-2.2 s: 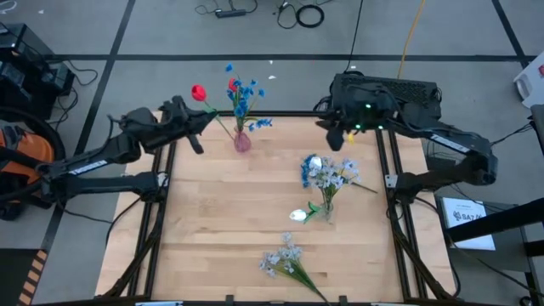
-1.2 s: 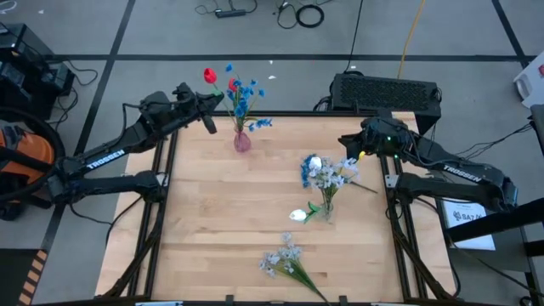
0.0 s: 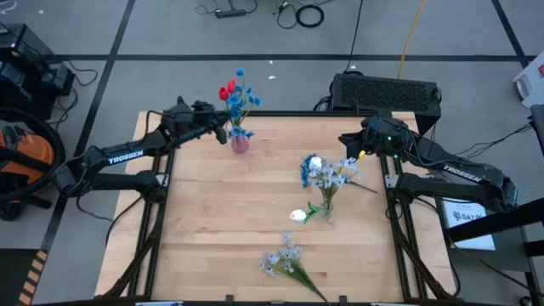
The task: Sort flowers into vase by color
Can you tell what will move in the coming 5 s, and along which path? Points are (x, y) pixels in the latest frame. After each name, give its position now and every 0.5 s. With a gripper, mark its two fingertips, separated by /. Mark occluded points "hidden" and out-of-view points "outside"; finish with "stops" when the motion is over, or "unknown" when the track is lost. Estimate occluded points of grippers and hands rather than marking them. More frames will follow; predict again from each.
robot's left gripper: (231, 113)/(232, 113) (233, 115)/(234, 116) (234, 116)/(235, 117) (234, 115)/(236, 117) (229, 111)/(233, 116) (220, 114)/(224, 120) (225, 138)/(229, 144) (230, 160)/(234, 167) (228, 170)/(232, 177) (227, 186)/(228, 194) (226, 197)/(225, 205)
robot's right gripper: (338, 138)/(341, 136) (338, 138)/(341, 136) (338, 138)/(341, 136) (338, 138)/(341, 136) (340, 135)/(343, 133) (341, 134)/(344, 132) (365, 117)/(365, 116) (370, 141)/(370, 141) (339, 169)/(339, 169) (317, 218)/(317, 218) (315, 262)/(315, 262)

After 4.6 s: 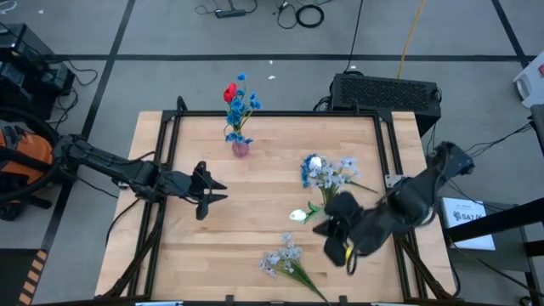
pale lavender flower bunch: (288, 265) (288, 265) (288, 266) (288, 266) (288, 267) (292, 242) (303, 217) (342, 190) (366, 175) (382, 163) (389, 168)
robot's left gripper: (227, 188)/(228, 196) (225, 198)/(225, 206) (223, 202)/(223, 210) (223, 201)/(223, 209) (223, 202)/(223, 210) (223, 204)/(222, 212) (223, 204)/(222, 212) (225, 200)/(224, 208) (228, 194)/(228, 202) (229, 188)/(230, 196) (229, 185)/(231, 193)
robot's right gripper: (315, 229)/(315, 229) (317, 268)/(317, 268) (311, 277)/(314, 274) (302, 283)/(310, 273) (303, 280)/(304, 279) (287, 271)/(287, 271) (309, 231)/(309, 231) (339, 206)/(339, 205) (351, 187)/(351, 187) (369, 170)/(369, 170) (375, 184)/(375, 184)

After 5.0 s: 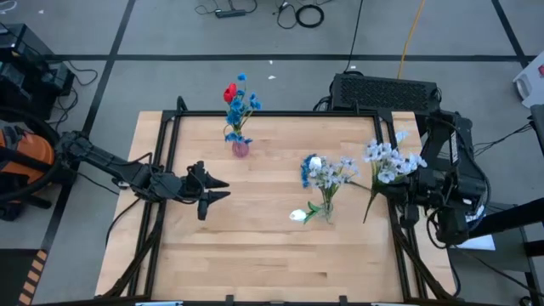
pale lavender flower bunch: (389, 168) (371, 203) (323, 218) (330, 207) (338, 196) (345, 185) (343, 186) (341, 189) (337, 190) stops
white tulip: (307, 213) (307, 213) (307, 213) (307, 213) (307, 213) (307, 213) (307, 213) (310, 216) (316, 221) (315, 221) (311, 216)
robot's right gripper: (375, 184)/(375, 184) (361, 215)/(361, 215) (326, 228)/(326, 228) (332, 210)/(332, 210) (342, 193)/(342, 193) (334, 191)/(334, 191) (332, 193)/(332, 193) (331, 196)/(331, 196) (330, 199)/(330, 198) (328, 201)/(328, 199) (327, 205)/(328, 197)

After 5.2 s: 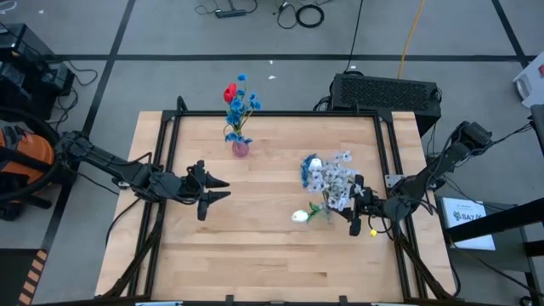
blue flower bunch: (326, 174) (326, 174) (326, 174) (326, 174) (326, 174) (326, 174) (326, 174) (326, 174) (326, 174) (329, 172) (339, 158)
white tulip: (309, 213) (309, 215) (309, 217) (309, 218) (309, 218) (309, 218) (309, 218) (312, 220) (314, 222) stops
robot's right gripper: (327, 206)/(329, 196) (331, 211)/(331, 200) (335, 208)/(335, 200) (343, 204)/(343, 198) (368, 178)/(368, 178) (372, 178)/(372, 178) (360, 191)/(363, 187) (355, 186)/(360, 179) (355, 188)/(359, 183) (358, 189)/(358, 189) (358, 188)/(358, 188)

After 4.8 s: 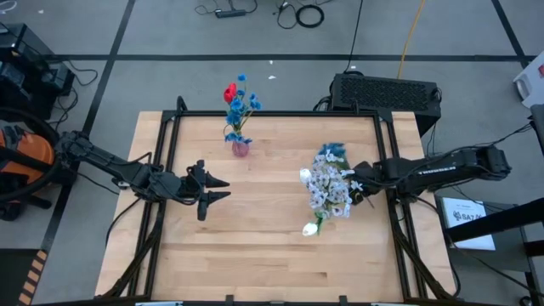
blue flower bunch: (340, 166) (338, 147) (343, 110) (312, 92) (280, 75) (218, 122) (196, 147) (202, 148) (208, 149) (202, 155) (203, 153)
robot's left gripper: (230, 185)/(231, 193) (230, 185)/(231, 193) (231, 185)/(231, 193) (232, 181)/(232, 189) (219, 170)/(219, 178) (214, 165)/(214, 174) (217, 171)/(216, 181) (225, 171)/(223, 182) (232, 170)/(230, 179) stops
robot's right gripper: (362, 191)/(362, 190) (357, 180)/(357, 180) (361, 155)/(361, 155) (354, 127)/(354, 127) (304, 125)/(304, 125) (250, 160)/(250, 160) (236, 175)/(236, 175) (236, 176)/(236, 176) (238, 177)/(238, 177) (237, 181)/(237, 181) (239, 182)/(239, 182)

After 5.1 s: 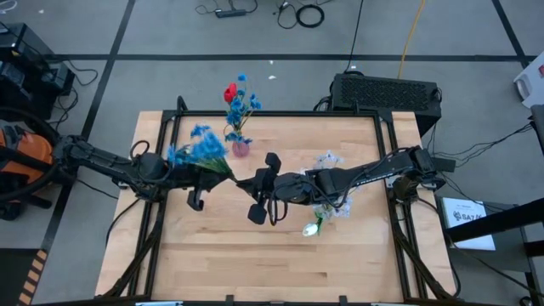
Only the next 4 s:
blue flower bunch: (203, 152) (197, 150) (191, 147) (188, 144) (188, 140) (189, 137) (190, 127) (190, 111) (196, 103)
robot's left gripper: (232, 171)/(231, 175) (228, 170)/(228, 171) (215, 162)/(215, 163) (213, 161)/(213, 162) (213, 154)/(213, 155) (213, 155)/(213, 155) (206, 134)/(207, 135) (209, 122)/(209, 123) (212, 115)/(212, 116)
robot's right gripper: (239, 182)/(239, 182) (246, 175)/(250, 167) (300, 133)/(304, 128) (333, 139)/(333, 139) (349, 146)/(349, 146) (338, 174)/(338, 174) (337, 185)/(337, 185) (337, 187)/(337, 187) (338, 193)/(338, 193)

